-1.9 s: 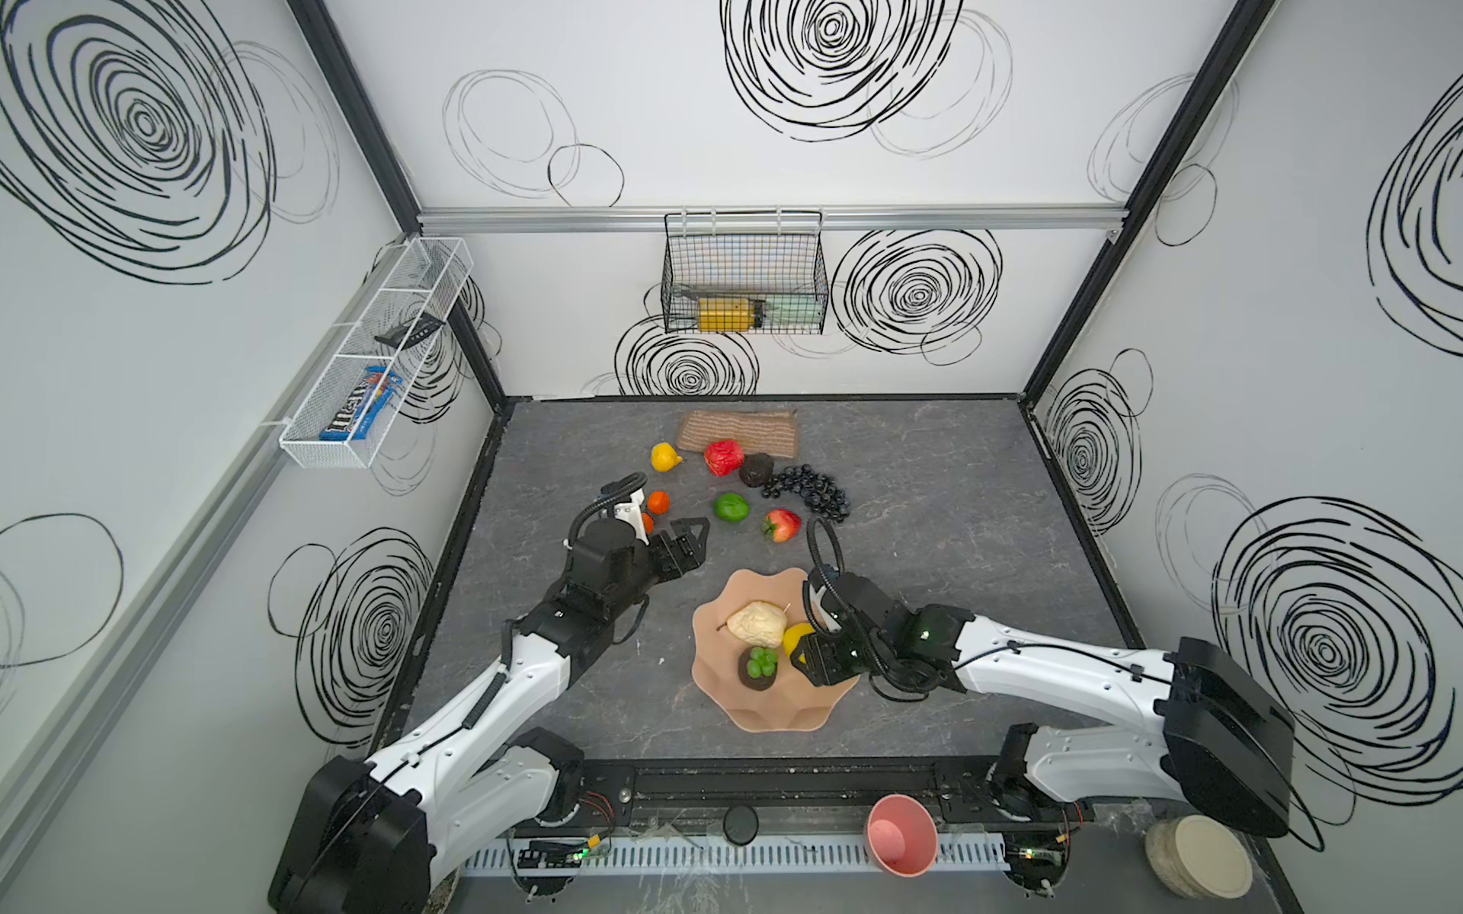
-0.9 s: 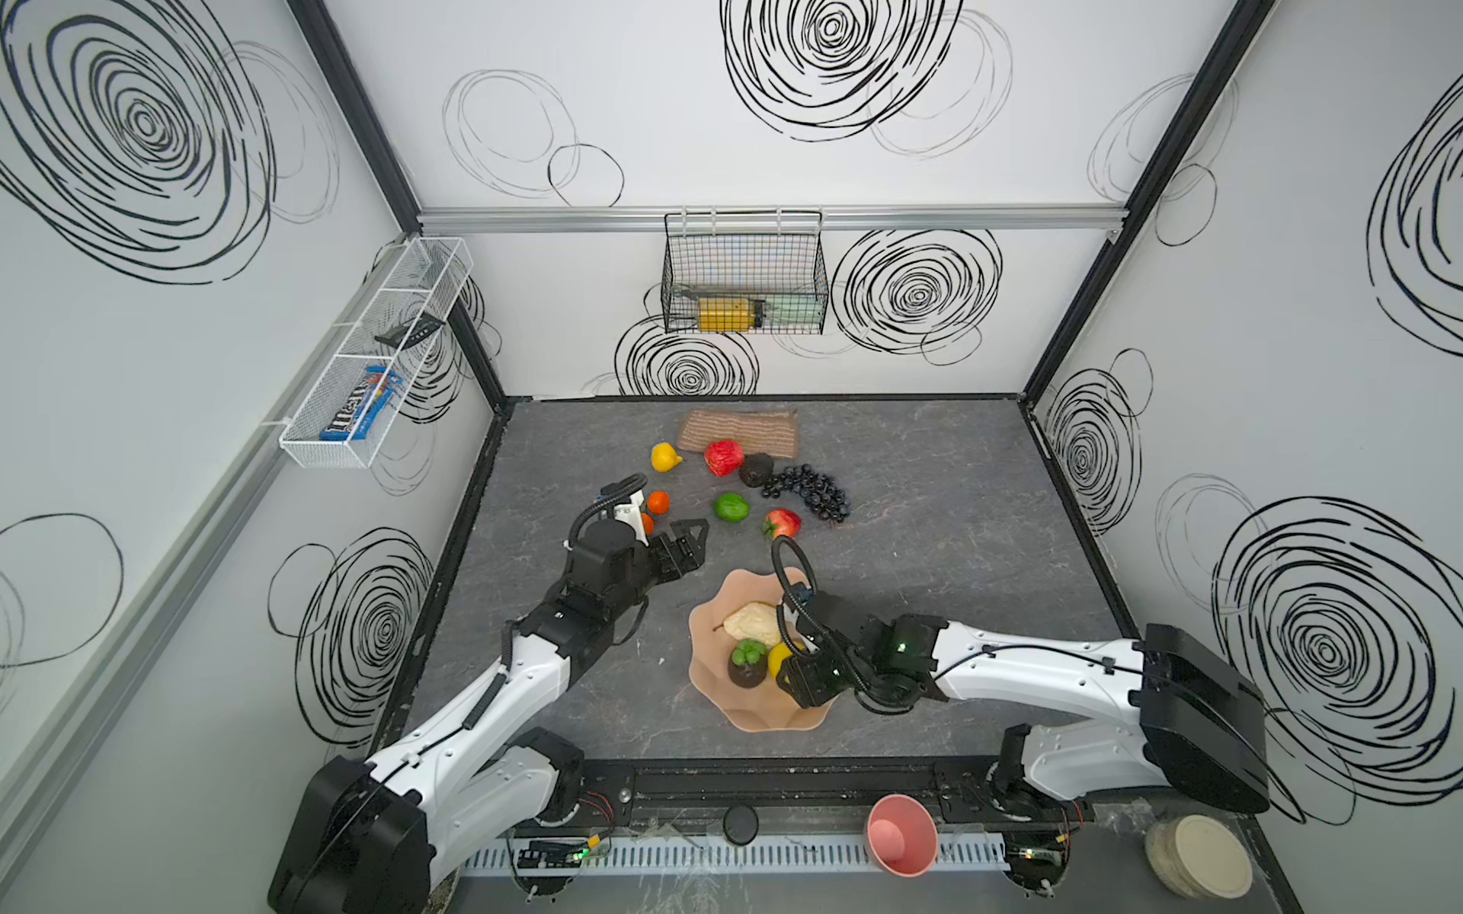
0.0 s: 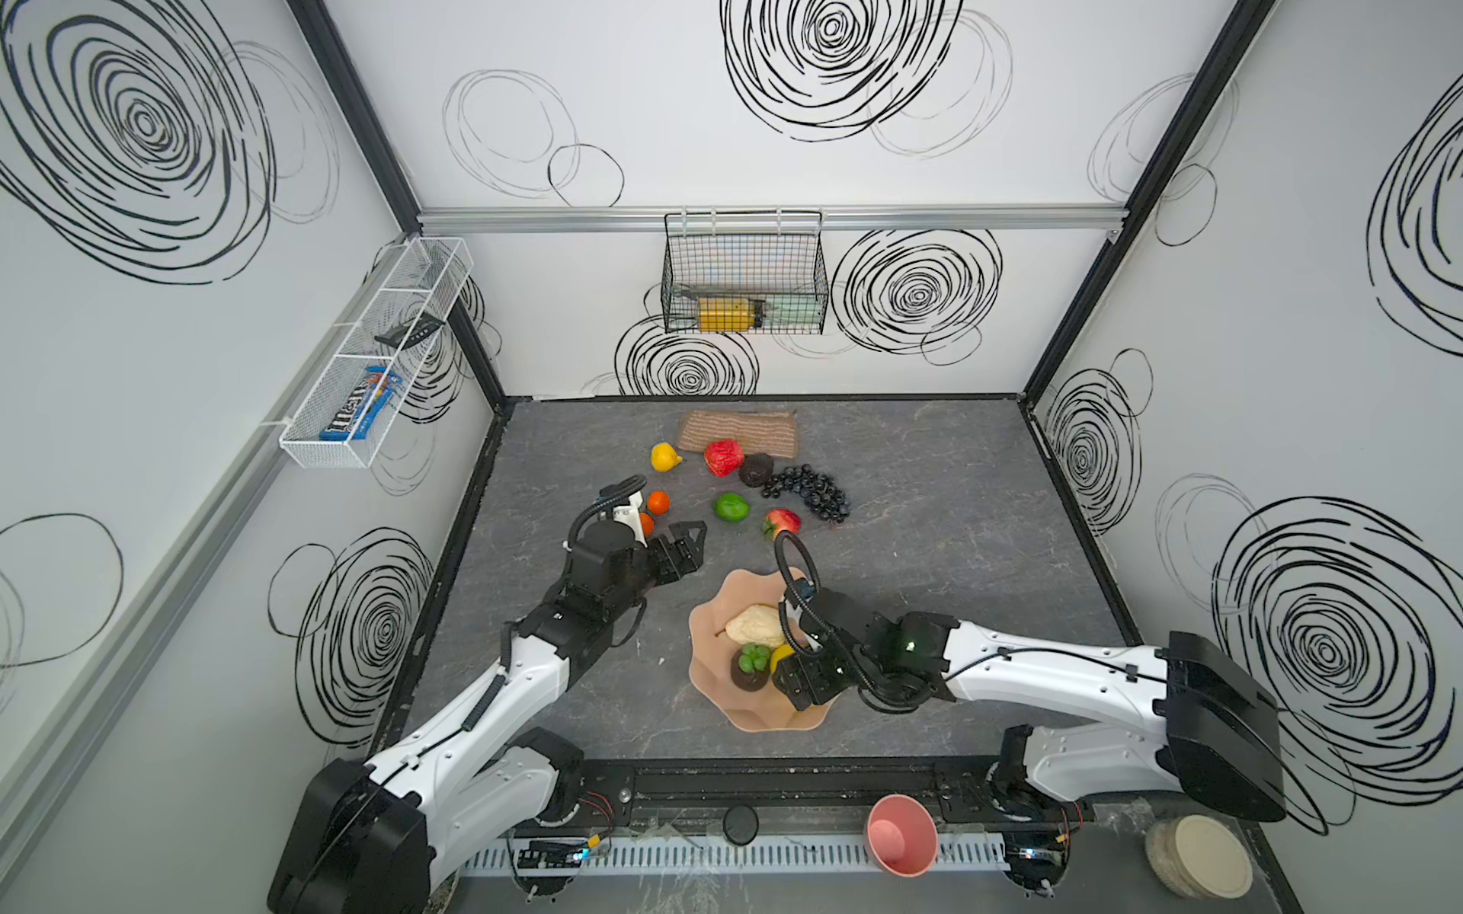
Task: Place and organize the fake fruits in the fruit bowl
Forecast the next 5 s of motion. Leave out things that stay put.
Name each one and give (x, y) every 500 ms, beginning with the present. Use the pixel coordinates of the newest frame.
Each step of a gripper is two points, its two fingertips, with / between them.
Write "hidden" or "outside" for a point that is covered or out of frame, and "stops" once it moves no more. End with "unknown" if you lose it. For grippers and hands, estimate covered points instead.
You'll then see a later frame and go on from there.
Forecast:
red apple: (725, 457) (725, 457) (725, 457) (725, 457) (725, 457) (725, 457) (721, 461) (714, 469) (700, 473) (736, 511) (761, 563)
robot's left gripper: (660, 539)/(702, 526) (660, 534)/(705, 522) (677, 514)/(726, 506) (679, 484)/(722, 468) (692, 461)/(728, 442) (693, 463)/(729, 442) (703, 467)/(733, 449) (702, 472)/(727, 457) (682, 462)/(706, 445) (730, 497)/(753, 490) (766, 542)/(786, 548)
robot's right gripper: (775, 681)/(815, 657) (783, 616)/(827, 589) (847, 566)/(896, 557) (858, 574)/(901, 572) (859, 591)/(899, 590) (858, 593)/(897, 593) (855, 595)/(896, 595) (855, 593)/(896, 593) (850, 596)/(890, 597) (829, 594)/(866, 575) (812, 597)/(830, 570)

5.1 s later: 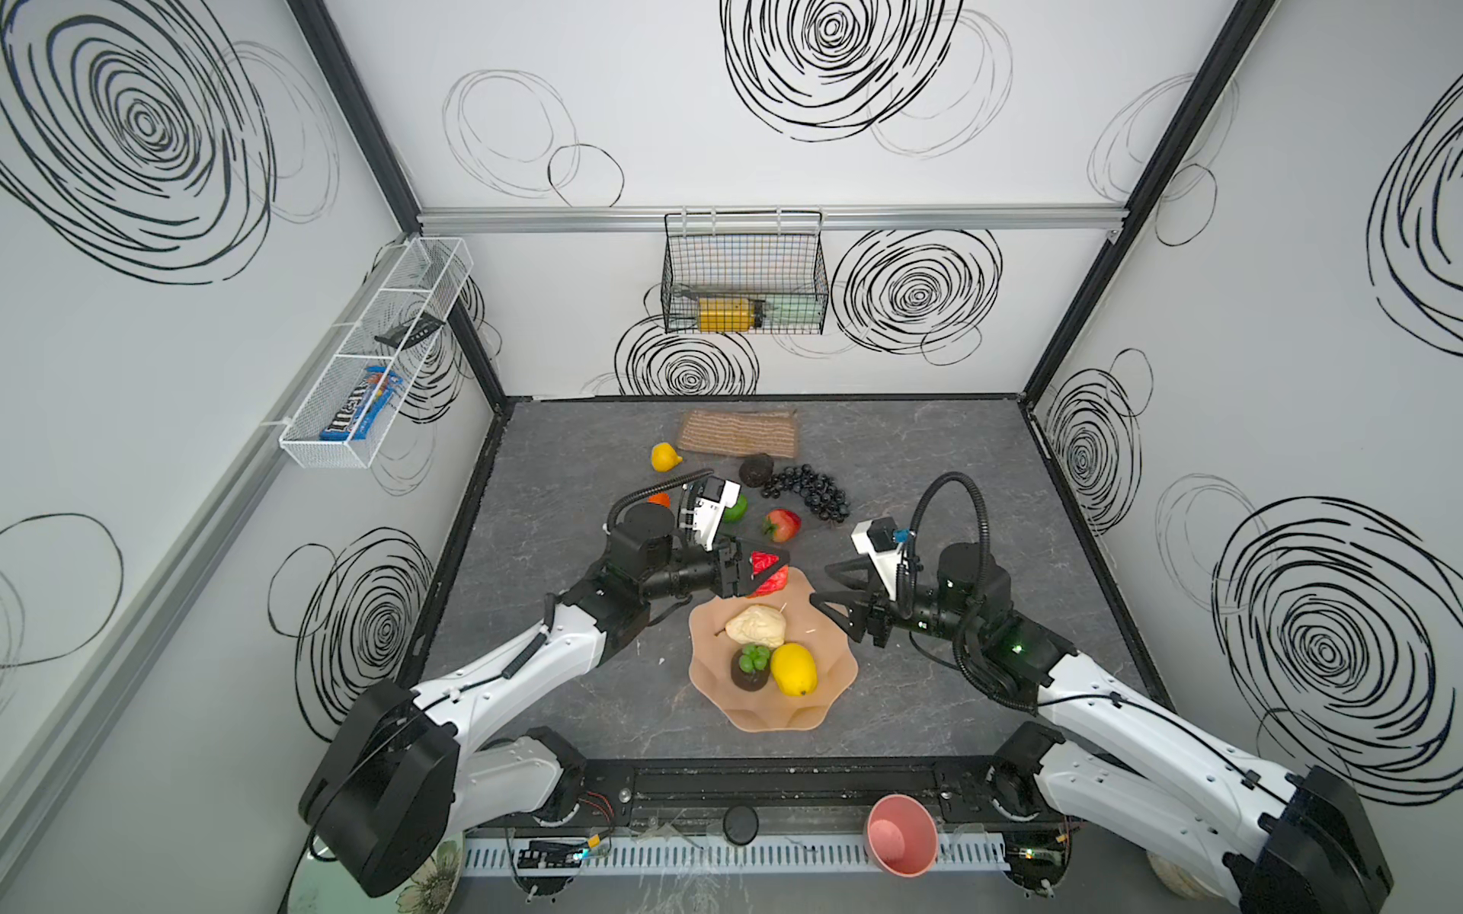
red apple: (766, 574) (773, 599) (775, 603) (775, 606) (775, 606) (777, 596) (785, 589) (801, 615) stops
robot's left gripper: (769, 549)/(788, 557) (784, 575)/(798, 587) (787, 580)/(800, 592) (791, 584)/(803, 597) (789, 583)/(804, 598) (776, 577)/(801, 594) (728, 552)/(767, 565) (676, 530)/(723, 533) stops
robot's right gripper: (811, 598)/(825, 573) (805, 596)/(811, 577) (801, 602)/(805, 586) (798, 608)/(801, 595) (799, 607)/(799, 606) (800, 602)/(800, 601) (807, 593)/(807, 592) (818, 623)/(818, 623) (815, 626)/(815, 626) (803, 630)/(804, 630) (802, 630)/(805, 627)

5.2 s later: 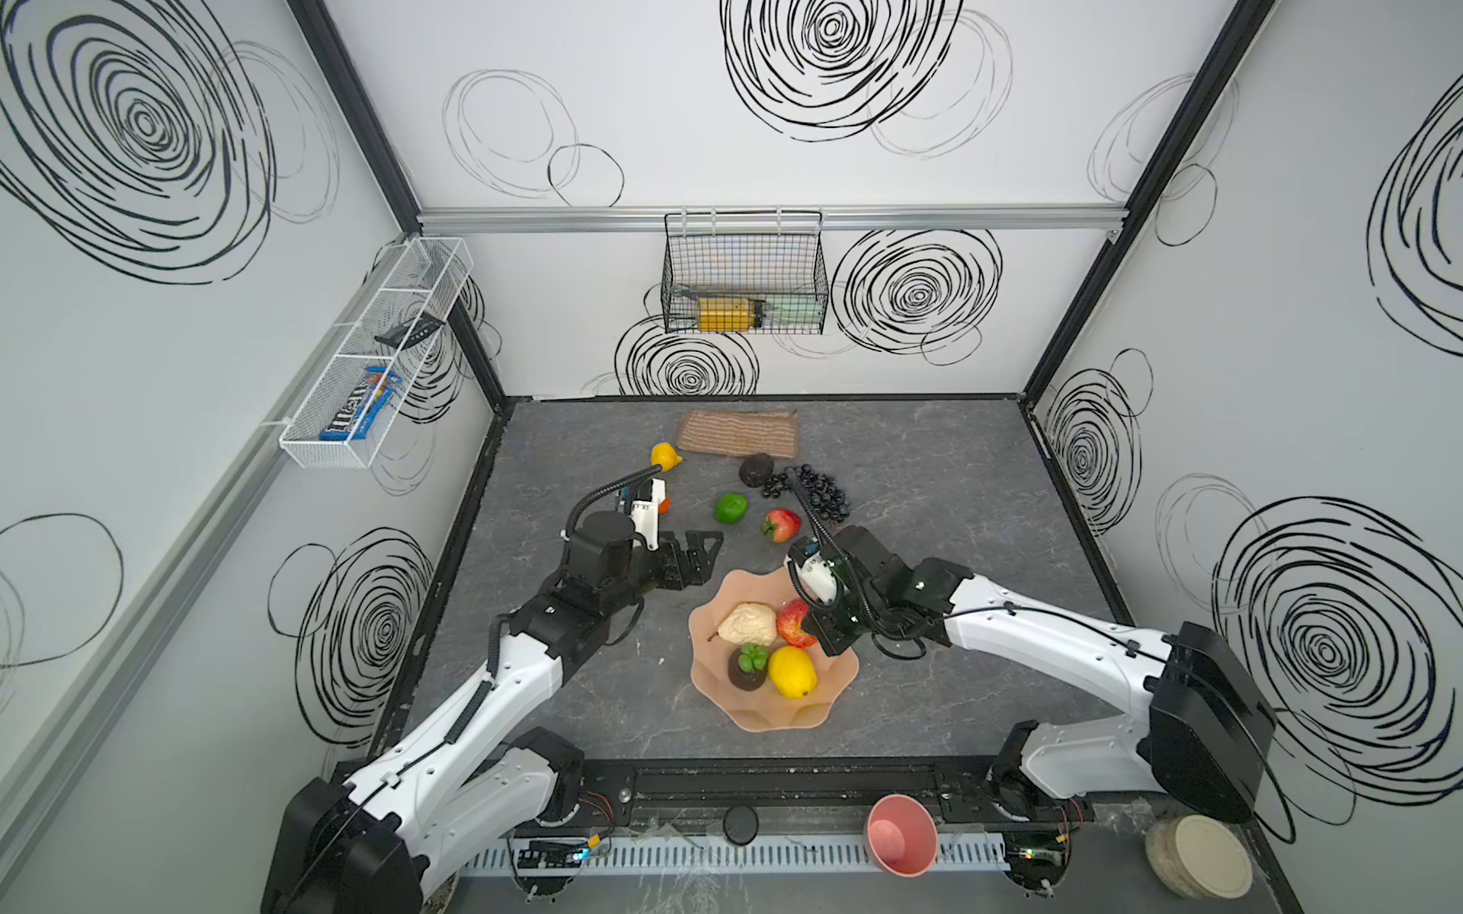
robot's left gripper: (674, 536)/(721, 537) (674, 536)/(720, 537) (674, 536)/(720, 537) (673, 536)/(719, 536) (625, 530)/(677, 523) (577, 533)/(633, 518) stops
robot's right gripper: (803, 627)/(805, 627) (800, 624)/(800, 624) (804, 620)/(805, 619) (797, 613)/(812, 603) (760, 618)/(785, 587) (731, 633)/(756, 593) (724, 641)/(751, 596) (725, 648)/(750, 606) (727, 645)/(749, 607) (730, 637)/(750, 605) (732, 621)/(753, 592)

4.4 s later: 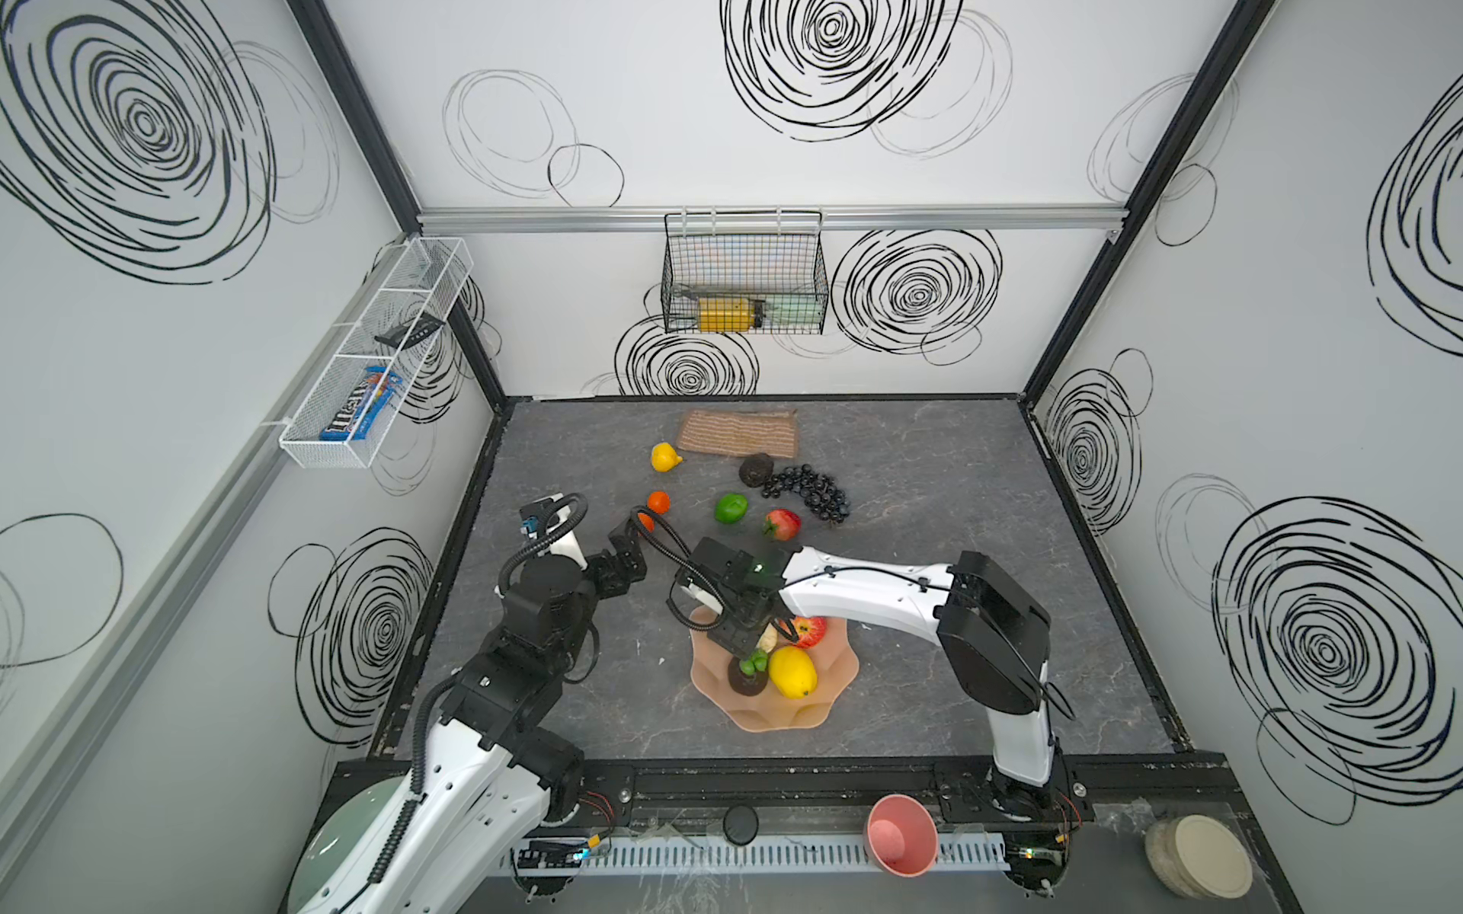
robot's left gripper: (576, 537)/(632, 521) (577, 538)/(633, 522) (616, 547)/(669, 536) (685, 584)/(710, 578) (705, 610)/(722, 605) (710, 606)/(721, 603) (715, 605)/(720, 604) (718, 607)/(719, 606) (745, 599)/(746, 599) (753, 611)/(757, 612) (756, 617)/(772, 624)
robot's right gripper: (729, 640)/(749, 607) (732, 622)/(753, 592) (734, 623)/(757, 596) (734, 612)/(757, 589) (729, 613)/(751, 590) (729, 615)/(752, 592) (730, 615)/(752, 593) (729, 618)/(758, 590) (753, 600)/(785, 572) (798, 578)/(836, 554) (803, 568)/(842, 547)

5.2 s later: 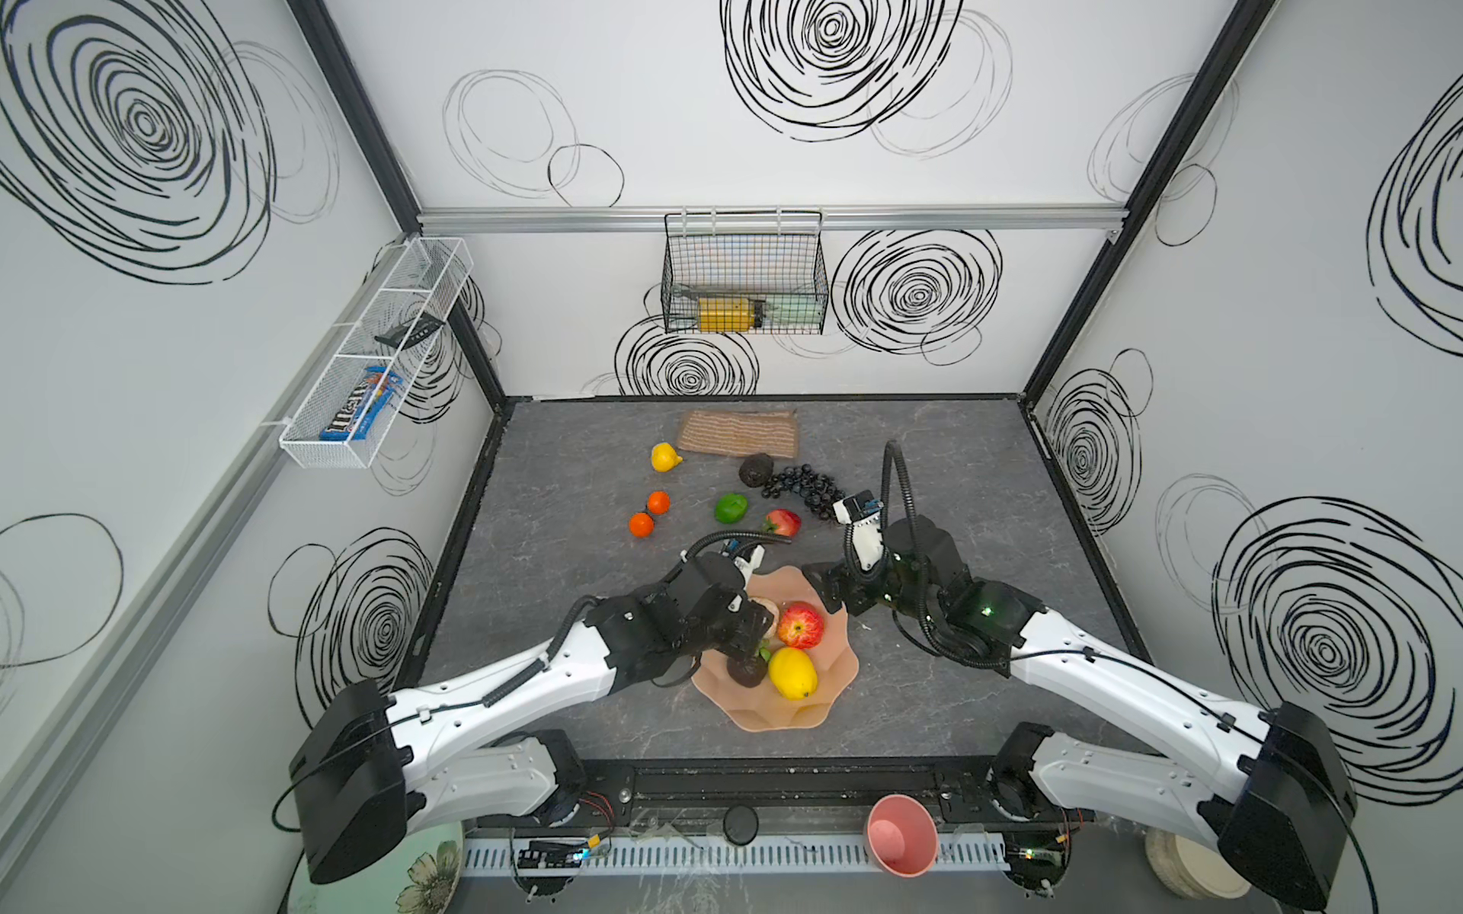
robot's left gripper: (747, 607)/(771, 617) (670, 530)/(704, 528) (683, 492)/(722, 488) (745, 484)/(790, 490) (763, 503)/(806, 526) (770, 508)/(804, 530) (773, 516)/(799, 532) (760, 521)/(787, 529) (750, 503)/(773, 492) (776, 531)/(785, 511) (793, 542)/(801, 521)
robot's right gripper: (805, 568)/(844, 547) (825, 547)/(868, 533) (842, 561)/(885, 547) (854, 567)/(899, 553) (857, 572)/(903, 558) (858, 572)/(903, 558) (858, 573)/(903, 560) (856, 574)/(901, 561) (840, 569)/(876, 561) (813, 573)/(832, 571) (797, 577)/(807, 576)

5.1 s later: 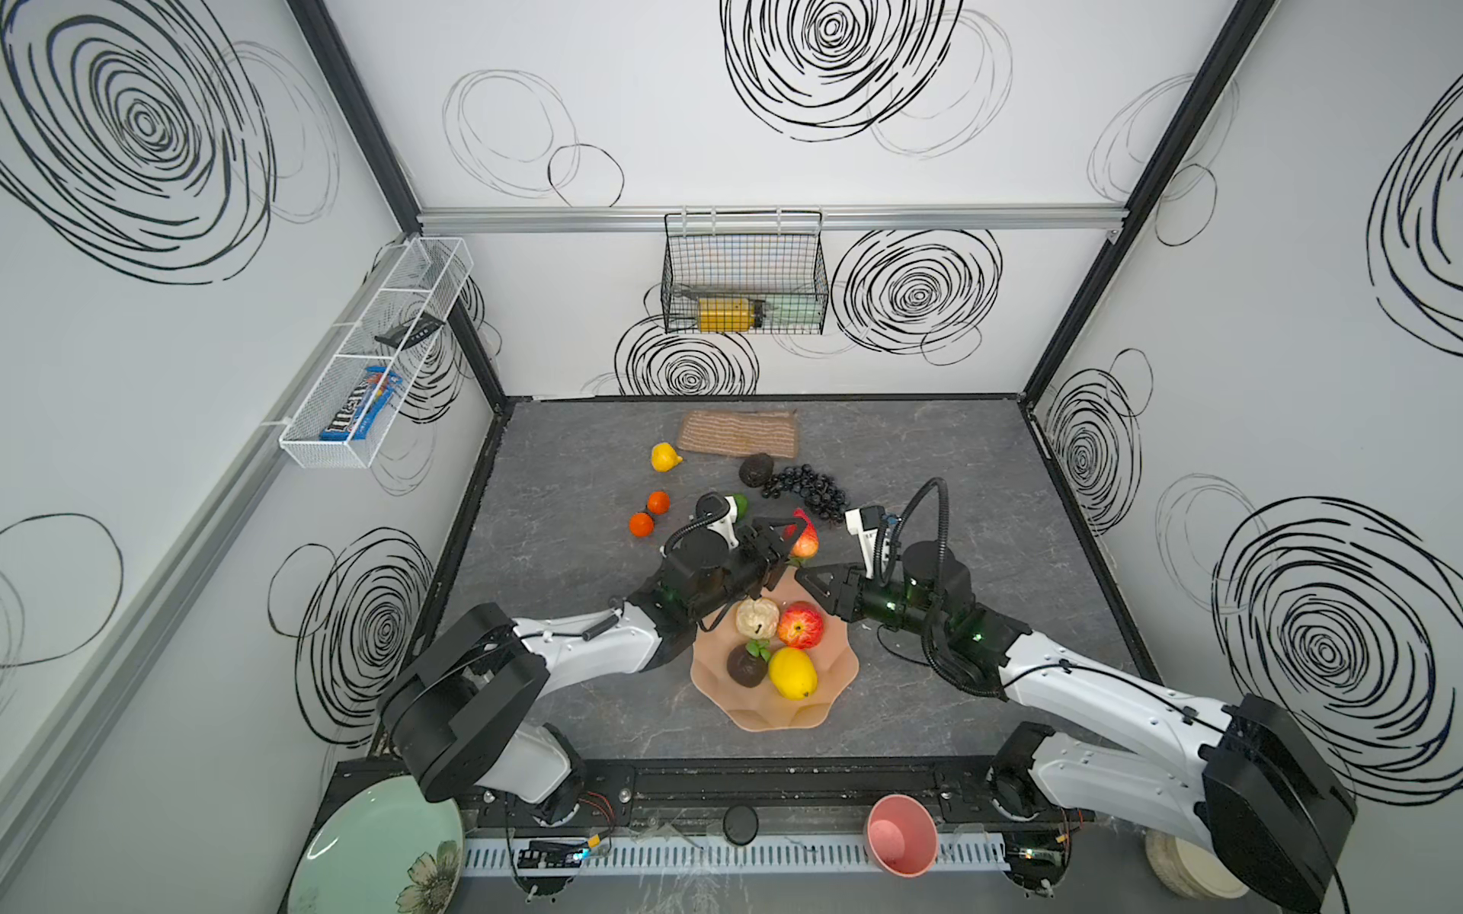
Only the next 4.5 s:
red-yellow strawberry: (802, 537) (807, 539) (812, 551) (818, 566) (819, 605) (828, 653) (828, 674) (825, 671) (825, 658) (827, 654)
robot's left gripper: (796, 545)/(804, 523) (801, 549)/(809, 528) (802, 549)/(810, 528) (765, 542)/(788, 512) (654, 510)/(691, 487) (635, 522)/(680, 506) stops
robot's right gripper: (796, 574)/(806, 574) (798, 569)/(804, 568) (803, 567)/(805, 567) (819, 583)/(820, 582) (828, 639)/(830, 637) (843, 686)/(846, 685) (844, 703)/(848, 702) (841, 696)/(847, 694) (837, 687)/(849, 682) (835, 632)/(854, 625)

